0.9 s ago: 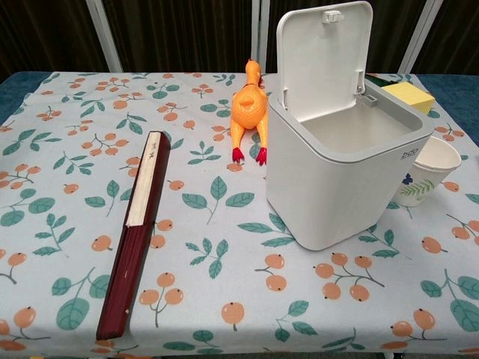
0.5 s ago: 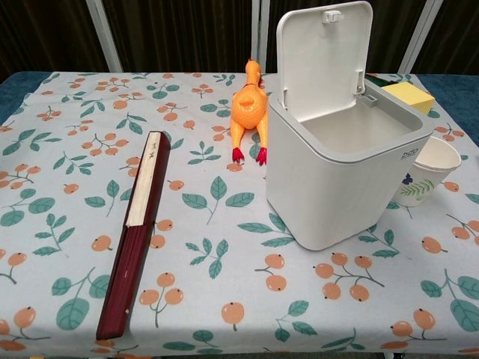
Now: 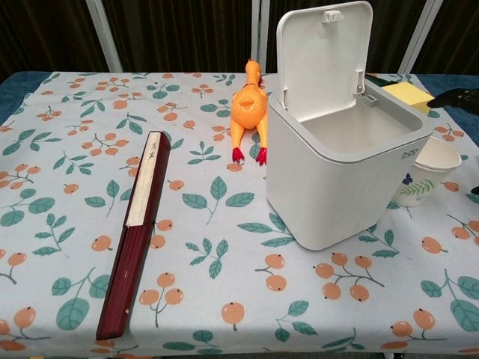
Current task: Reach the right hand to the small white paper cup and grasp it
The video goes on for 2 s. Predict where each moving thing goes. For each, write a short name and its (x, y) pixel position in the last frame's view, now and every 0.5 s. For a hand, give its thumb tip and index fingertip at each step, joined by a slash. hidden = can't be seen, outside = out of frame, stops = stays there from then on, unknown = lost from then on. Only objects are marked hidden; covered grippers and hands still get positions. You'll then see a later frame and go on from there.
white floral paper cup: (425, 171) (425, 171) (448, 132) (458, 82) (451, 41)
right robot hand: (472, 191)/(428, 104) (421, 197)/(410, 123) (449, 153)/(427, 97) (469, 97)/(438, 53) (475, 52)/(439, 9)

